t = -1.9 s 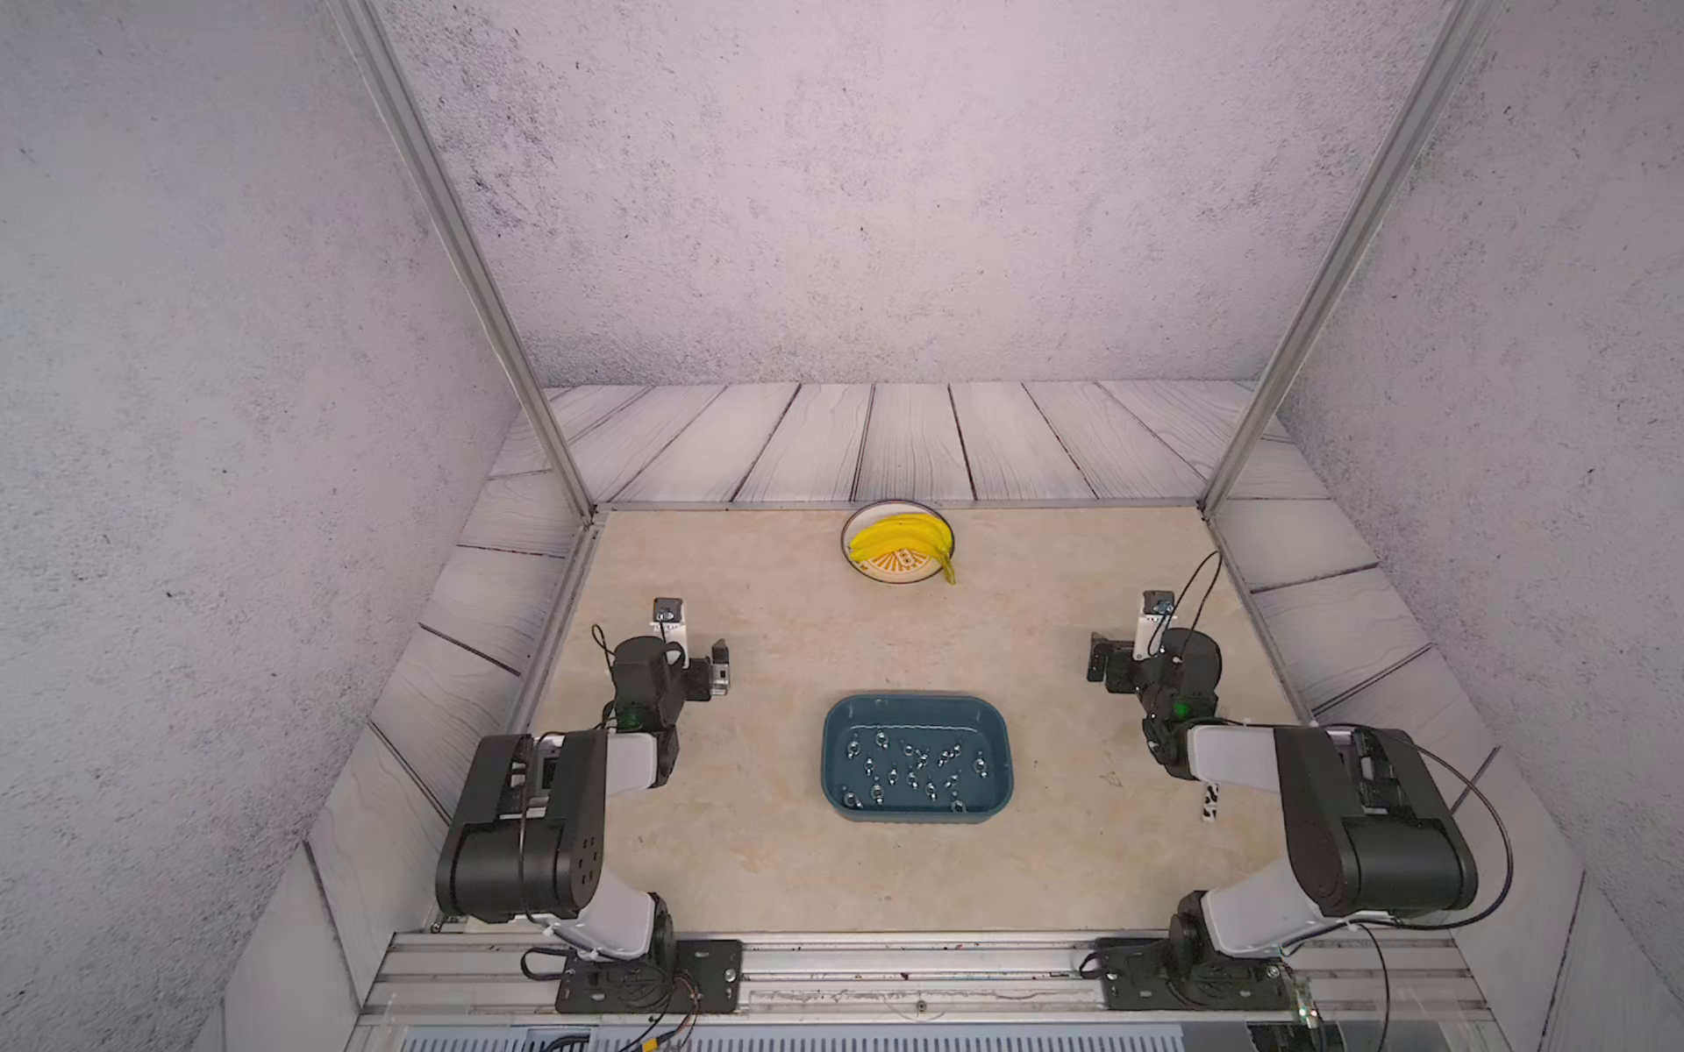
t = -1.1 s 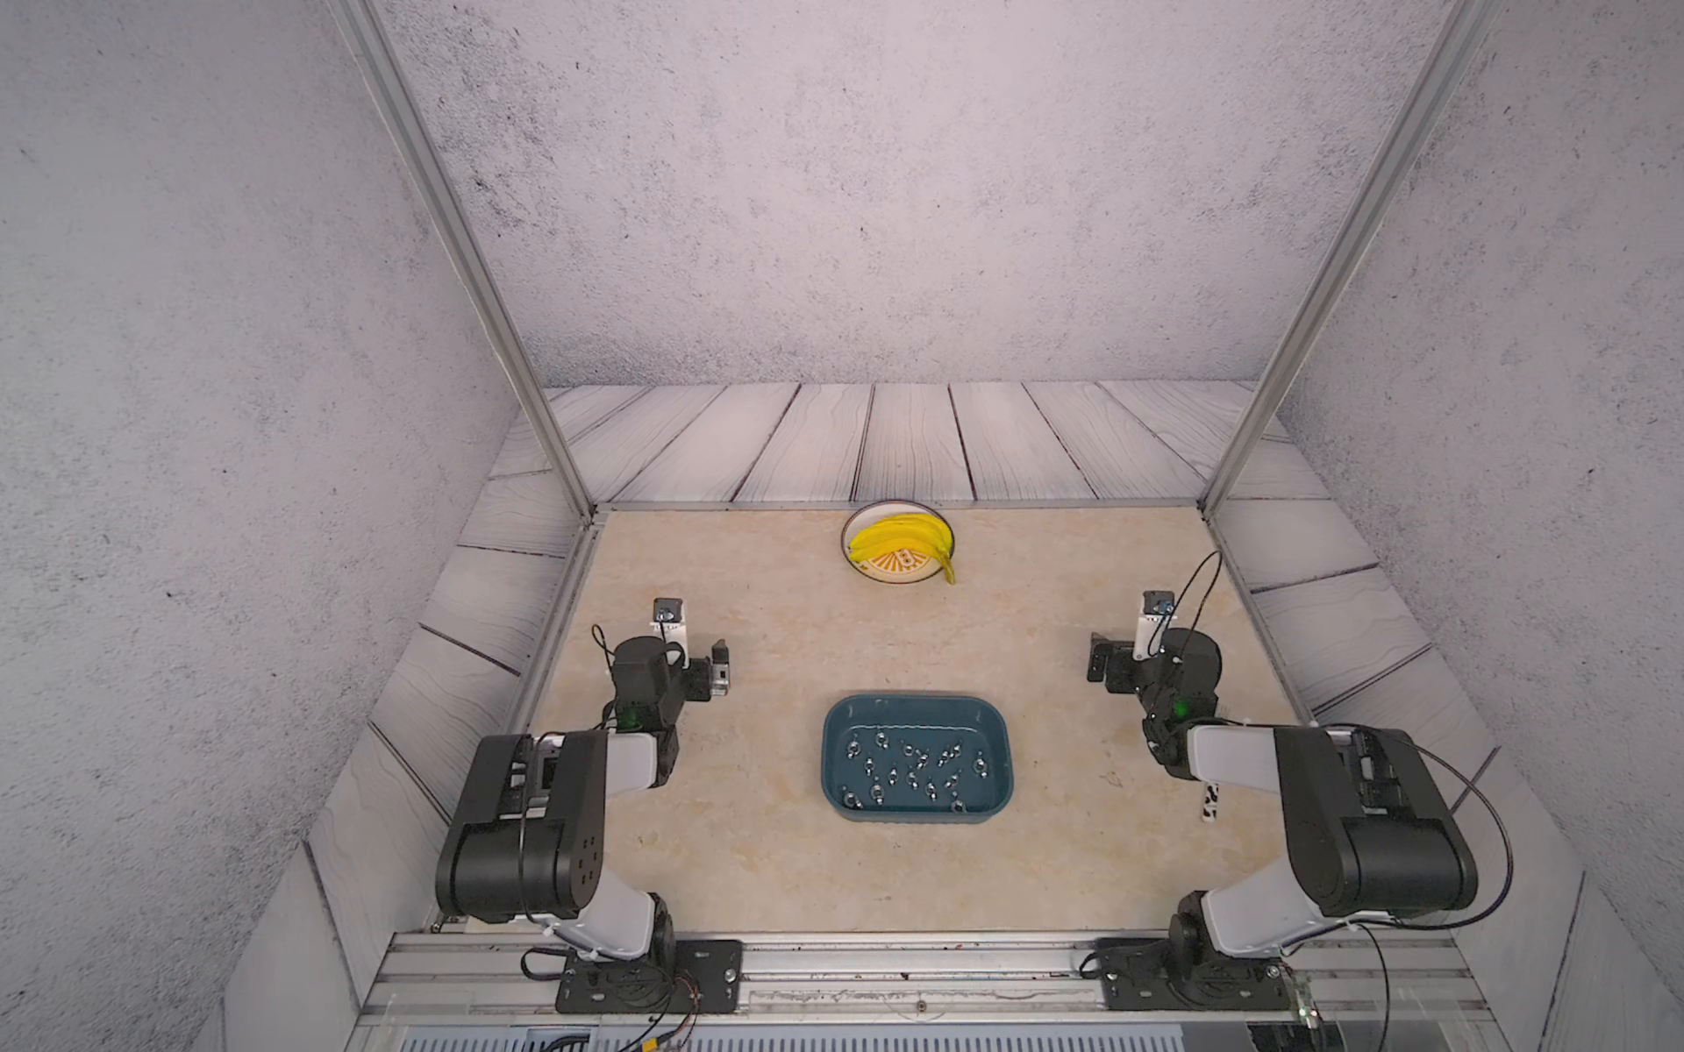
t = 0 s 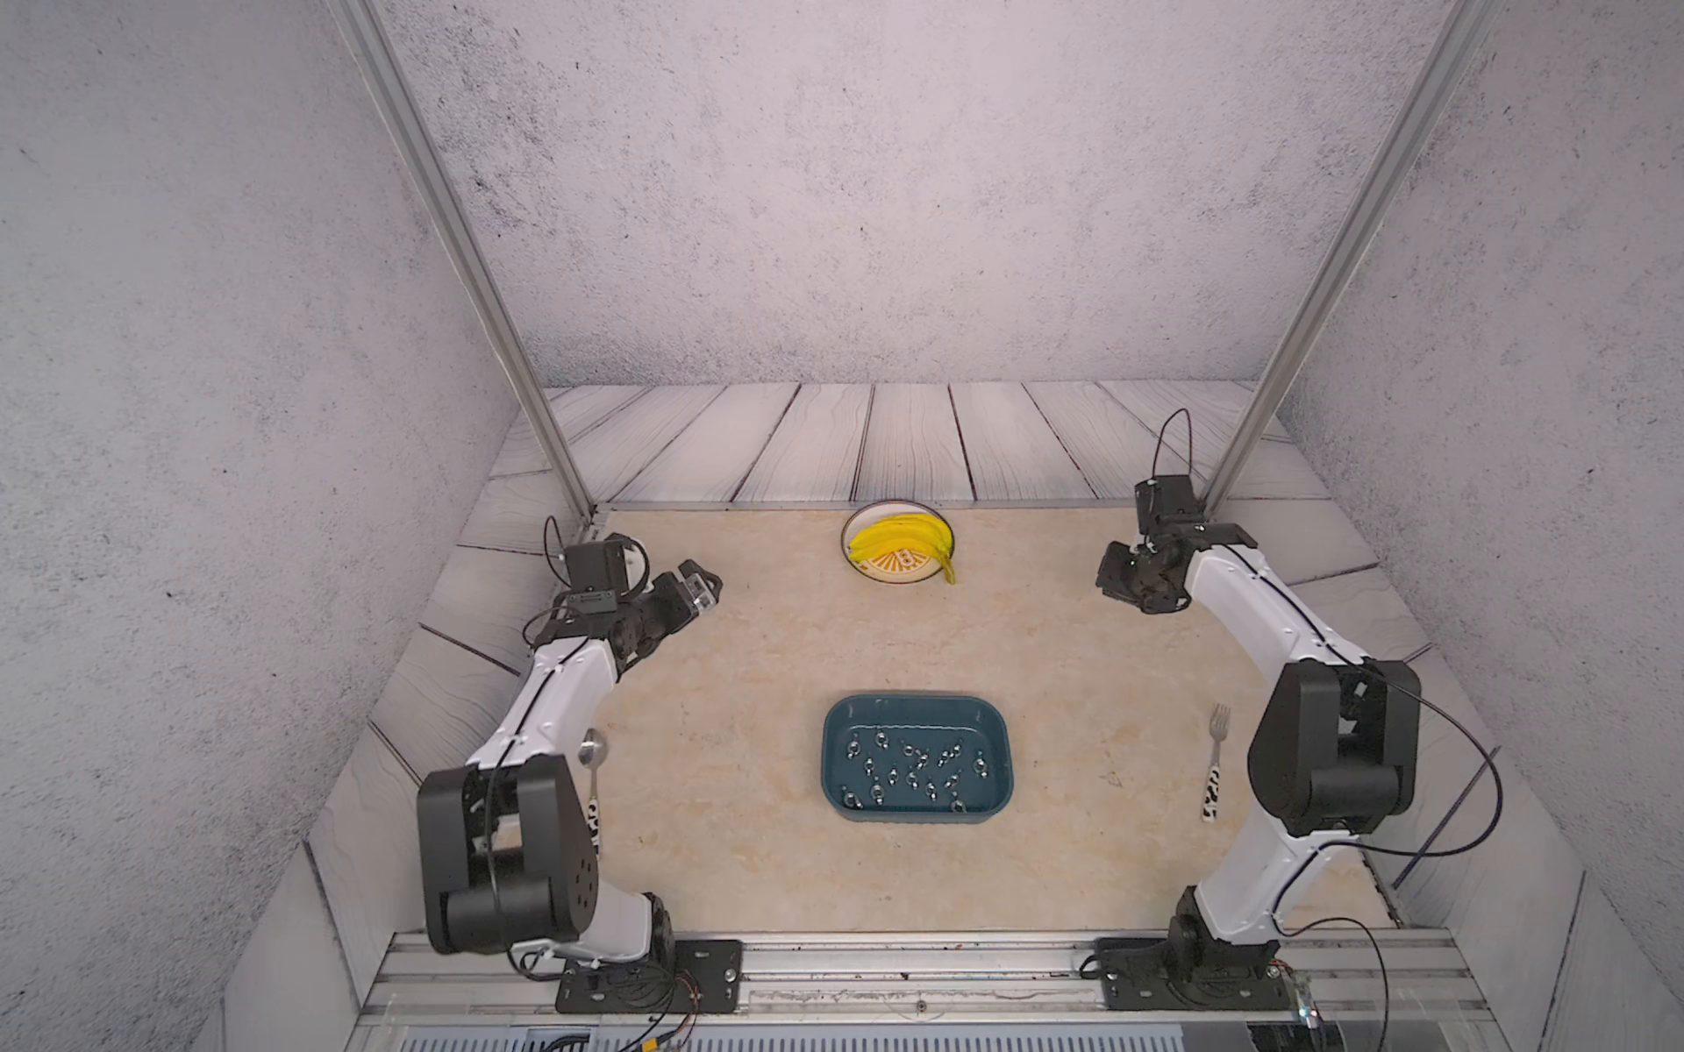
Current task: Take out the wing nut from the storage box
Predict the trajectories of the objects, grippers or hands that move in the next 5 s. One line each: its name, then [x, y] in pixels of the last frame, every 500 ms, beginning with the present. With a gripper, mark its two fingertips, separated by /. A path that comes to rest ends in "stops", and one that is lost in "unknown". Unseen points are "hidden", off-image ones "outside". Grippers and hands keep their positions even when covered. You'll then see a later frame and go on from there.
robot's left gripper: [675, 618]/[720, 582] [721, 615]/[743, 595] [766, 655]/[778, 648] [745, 673]/[765, 656] [742, 678]/[762, 660] [741, 676]/[762, 659] [745, 677]/[765, 660] [747, 679]/[766, 662] [748, 676]/[765, 662] [763, 684]/[779, 671] [799, 673]/[815, 664]
robot's right gripper: [1105, 585]/[1120, 591] [1006, 651]/[1024, 650] [917, 755]/[936, 741] [883, 744]/[902, 734] [872, 745]/[890, 737] [869, 746]/[889, 739] [861, 738]/[881, 730] [871, 731]/[877, 729] [878, 732]/[881, 731] [897, 737]/[900, 735] [904, 725]/[908, 724]

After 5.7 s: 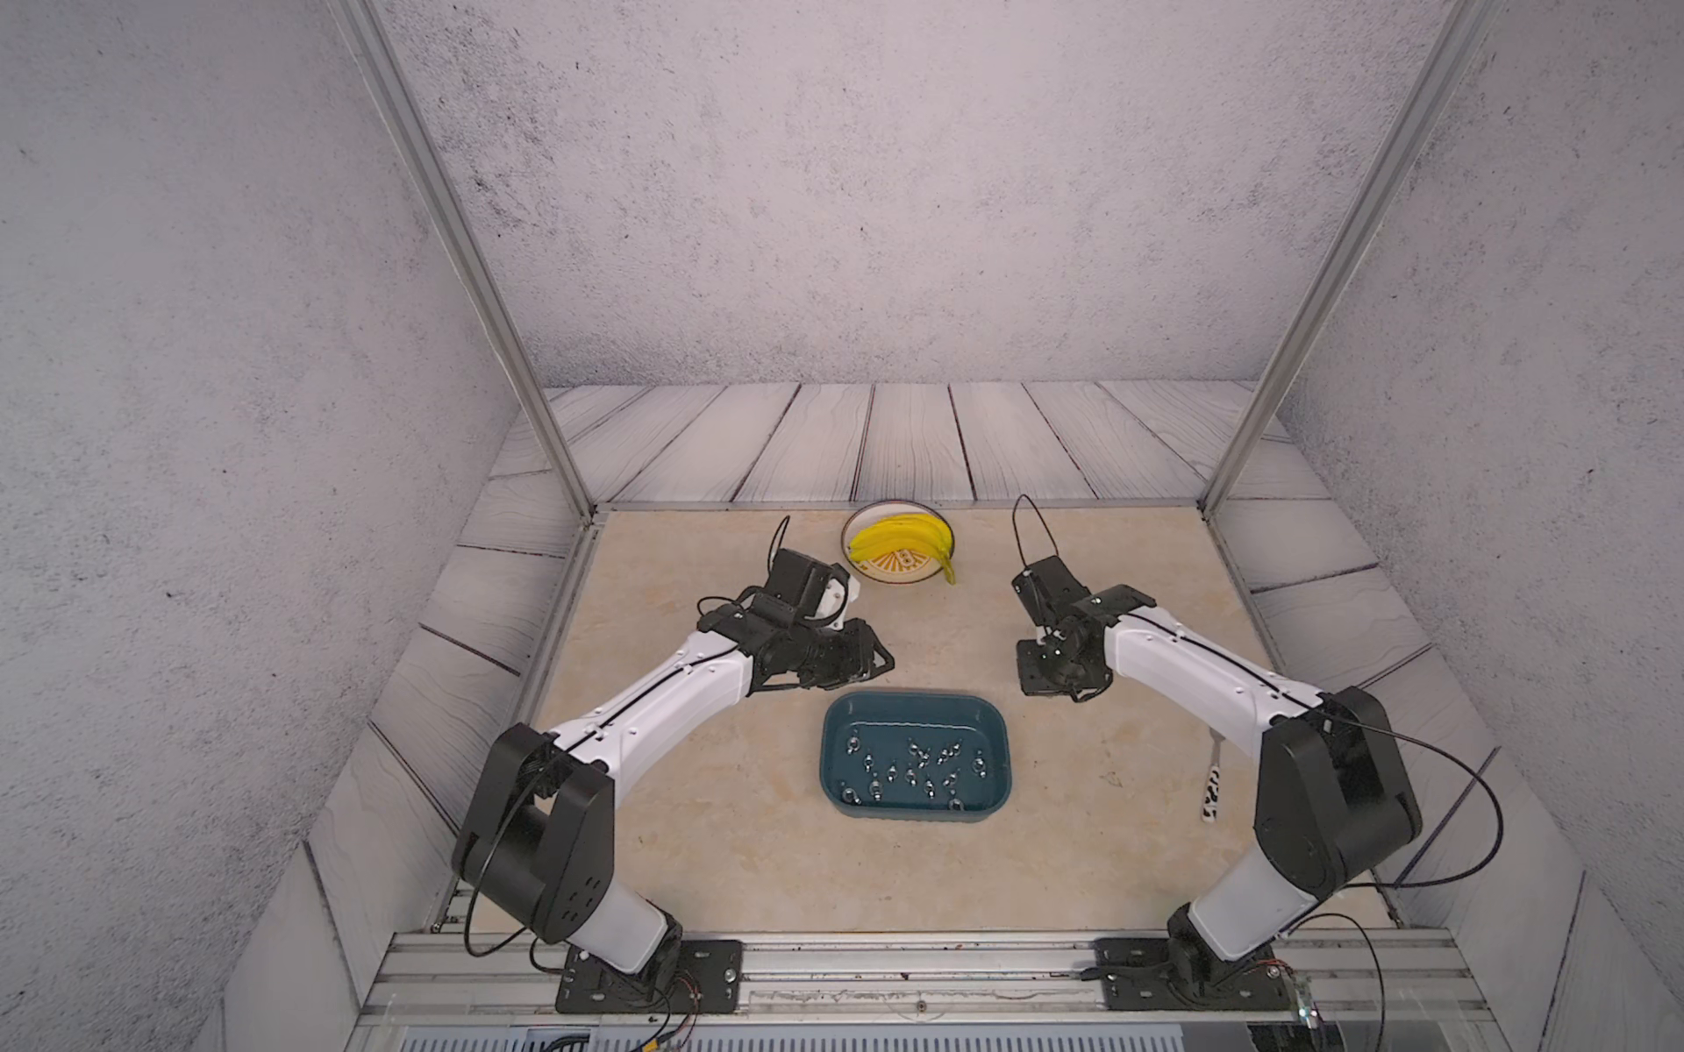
robot's left gripper: [876, 668]/[894, 663] [906, 693]/[925, 689] [904, 692]/[925, 689] [895, 682]/[916, 678] [807, 682]/[827, 671] stops
robot's right gripper: [1041, 684]/[1044, 683] [1047, 703]/[1051, 704] [1046, 707]/[1053, 707] [1051, 700]/[1067, 702] [945, 715]/[961, 709] [910, 758]/[930, 745] [895, 747]/[916, 734] [899, 752]/[917, 741] [901, 748]/[911, 741] [903, 743]/[906, 741] [903, 716]/[906, 714]

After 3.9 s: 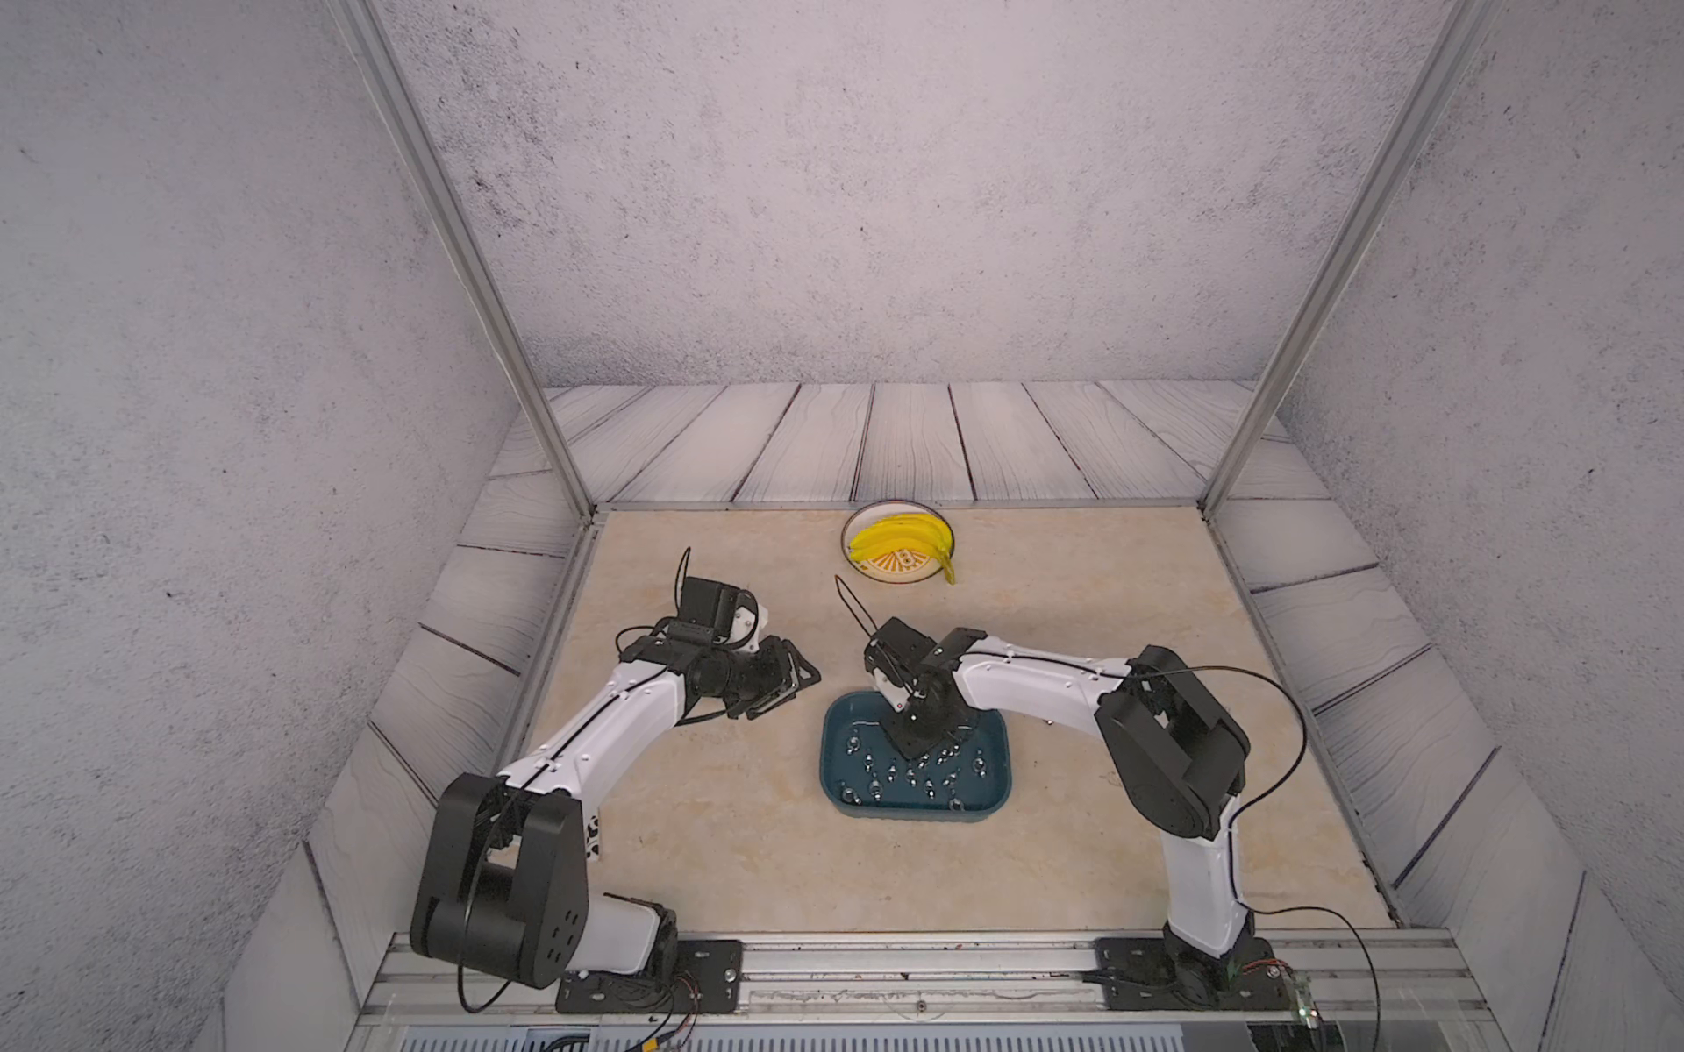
robot's left gripper: [794, 692]/[818, 676] [796, 694]/[820, 678] [798, 690]/[820, 675] [839, 665]/[862, 655] [913, 673]/[939, 668] [932, 681]/[957, 677] [929, 685]/[954, 683] [927, 689]/[953, 686] [925, 693]/[951, 691] [892, 679]/[918, 675] [812, 672]/[836, 659]
robot's right gripper: [901, 751]/[914, 742] [903, 744]/[906, 742] [902, 726]/[906, 724] [951, 669]/[954, 668] [1072, 702]/[1076, 702] [1068, 704]/[1072, 704] [1074, 721]/[1077, 722] [1071, 711]/[1074, 712] [1064, 706]/[1076, 708] [1064, 684]/[1079, 686] [954, 702]/[967, 700]

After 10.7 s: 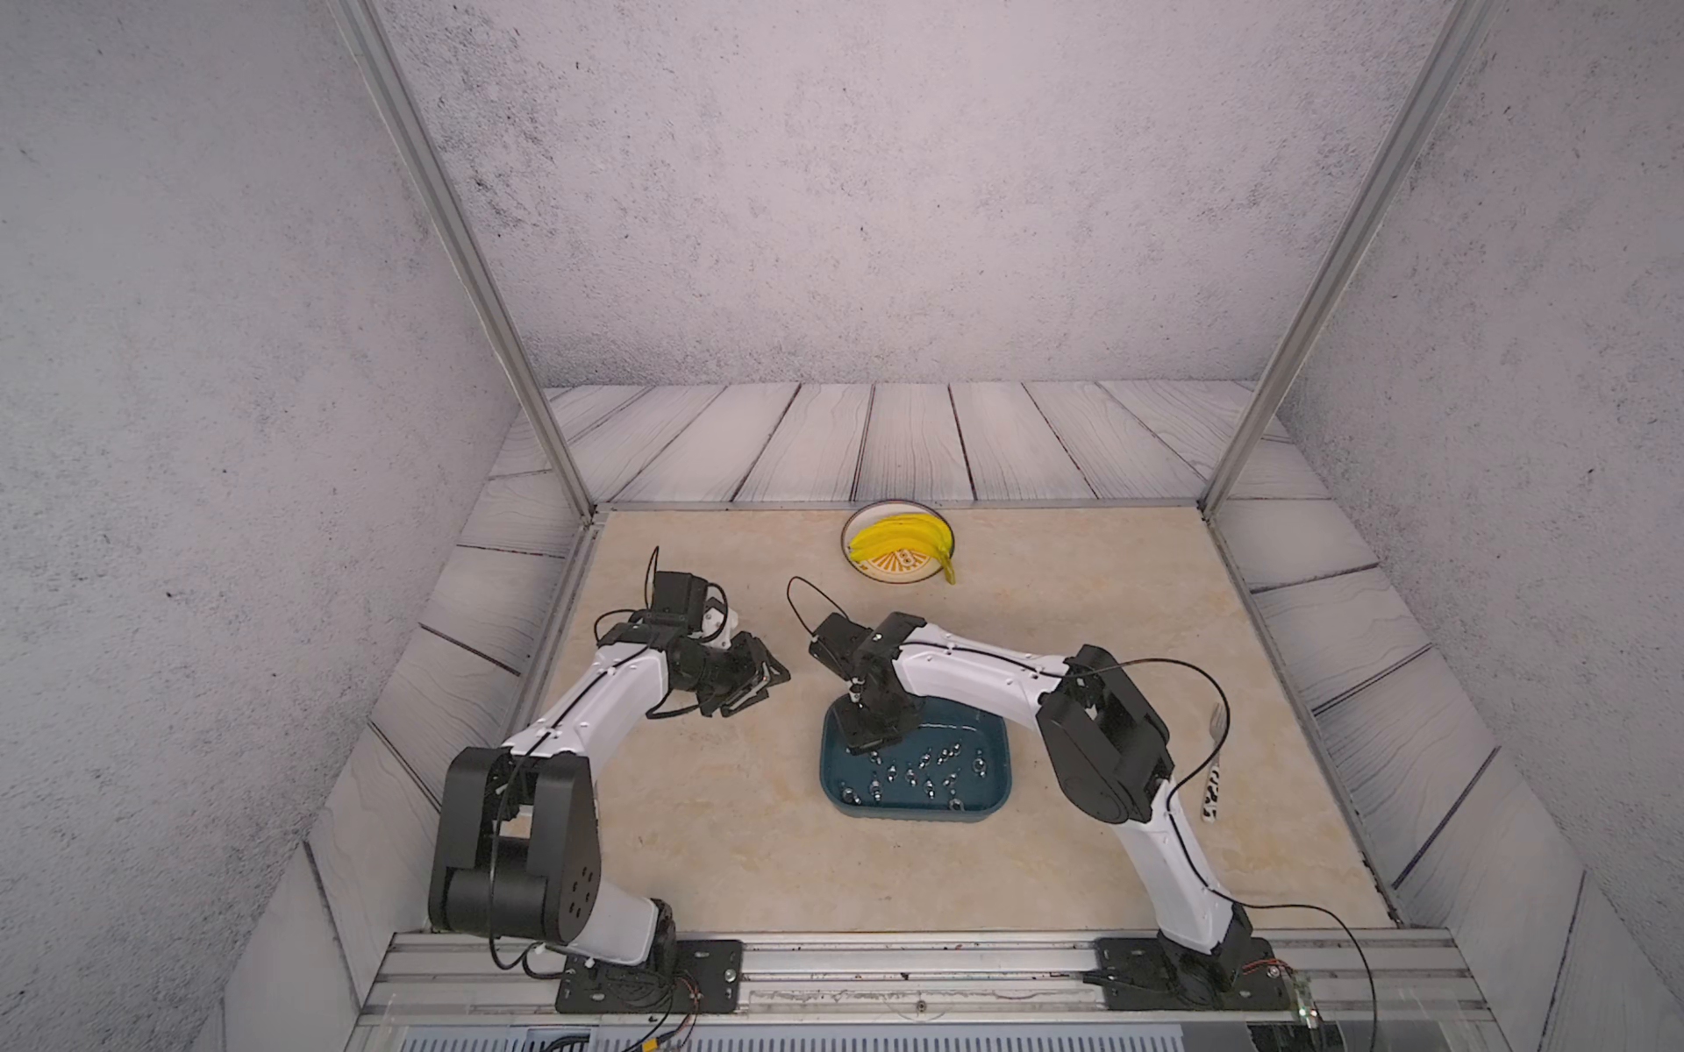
metal wing nut: [871, 755] [915, 727] [1071, 694] [1083, 709] [1095, 723] [1095, 723] [1095, 723] [1095, 723] hidden hidden hidden
robot's left gripper: [767, 693]/[788, 676] [806, 681]/[828, 667] [913, 654]/[937, 648] [954, 667]/[978, 664] [950, 676]/[974, 672] [945, 685]/[970, 681] [873, 659]/[898, 651] [759, 682]/[780, 663] stops
robot's right gripper: [869, 748]/[872, 747] [910, 707]/[914, 706] [1069, 686]/[1072, 686] [1099, 715]/[1103, 716] [1095, 719]/[1098, 720] [1089, 719]/[1103, 723] [1055, 680]/[1069, 682] [903, 702]/[915, 700] [856, 724]/[869, 723] [843, 736]/[863, 734] [841, 730]/[860, 728]

